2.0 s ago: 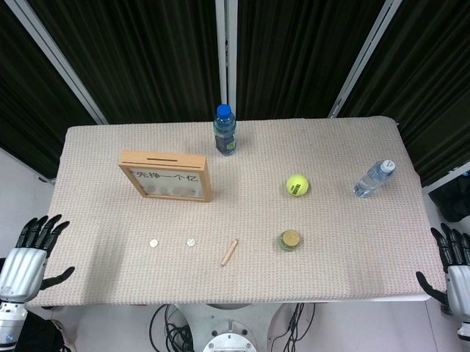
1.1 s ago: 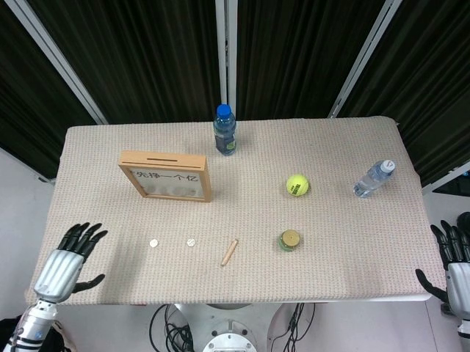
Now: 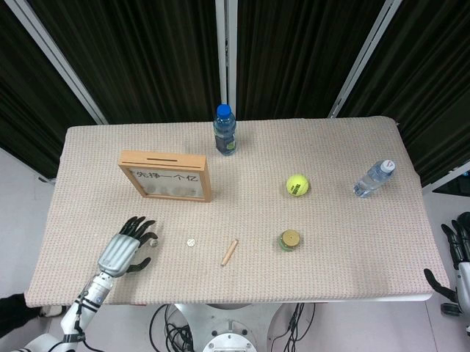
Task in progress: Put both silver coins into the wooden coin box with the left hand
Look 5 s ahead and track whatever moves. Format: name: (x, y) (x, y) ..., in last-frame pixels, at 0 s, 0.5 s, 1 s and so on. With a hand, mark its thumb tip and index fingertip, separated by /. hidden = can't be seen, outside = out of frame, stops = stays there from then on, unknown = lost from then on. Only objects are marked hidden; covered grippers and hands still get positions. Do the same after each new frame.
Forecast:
left robot hand: (150, 259)/(156, 238) (151, 256)/(154, 243) (151, 255)/(155, 244) (151, 253)/(155, 244) (152, 252)/(154, 243) (151, 251)/(154, 243) (154, 249)/(155, 243) (154, 247)/(156, 242) (155, 245)/(155, 238) stops

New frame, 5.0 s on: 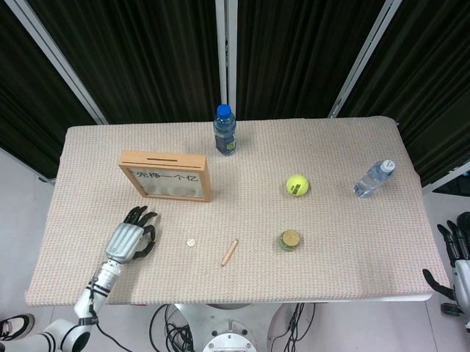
silver coin: (153, 241) (143, 228) (120, 194) (133, 170) (158, 160) (160, 159) (161, 160) hidden hidden hidden hidden
left robot hand: (153, 243)/(153, 239) (144, 230)/(144, 226) (120, 196)/(120, 192) (133, 172)/(134, 168) (158, 162)/(158, 158) (160, 161)/(160, 157) (161, 161)/(161, 157) (160, 161)/(165, 148) (170, 179)/(178, 160) (170, 225)/(178, 208) (177, 252)/(185, 237)

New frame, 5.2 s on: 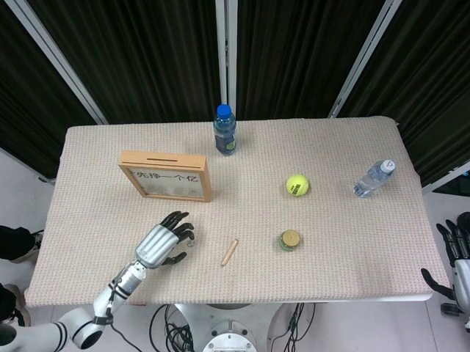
silver coin: (191, 243) (191, 243) (191, 243) (191, 243) (191, 243) (191, 243) (191, 243) (191, 242) (189, 242) (176, 238) (141, 215)
left robot hand: (185, 254)/(192, 239) (187, 252)/(192, 240) (189, 251)/(193, 242) (188, 249)/(192, 242) (189, 247)/(193, 242) (190, 246)/(193, 241) (192, 245)/(193, 238) (192, 244)/(192, 239) (190, 243)/(191, 240) (176, 240)/(176, 236) (140, 217)/(141, 213)

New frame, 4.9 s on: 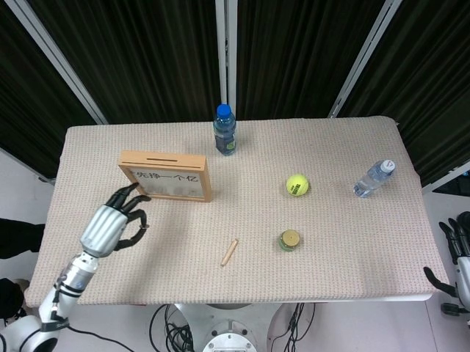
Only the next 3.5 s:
silver coin: (144, 227) (128, 168) (157, 157) (159, 158) (159, 159) (159, 159) hidden hidden
left robot hand: (143, 229)/(144, 224) (128, 171)/(128, 166) (157, 158)/(157, 154) (159, 160)/(159, 155) (160, 161)/(159, 156) (160, 161)/(161, 153) (149, 170)/(155, 144) (104, 205)/(102, 170)

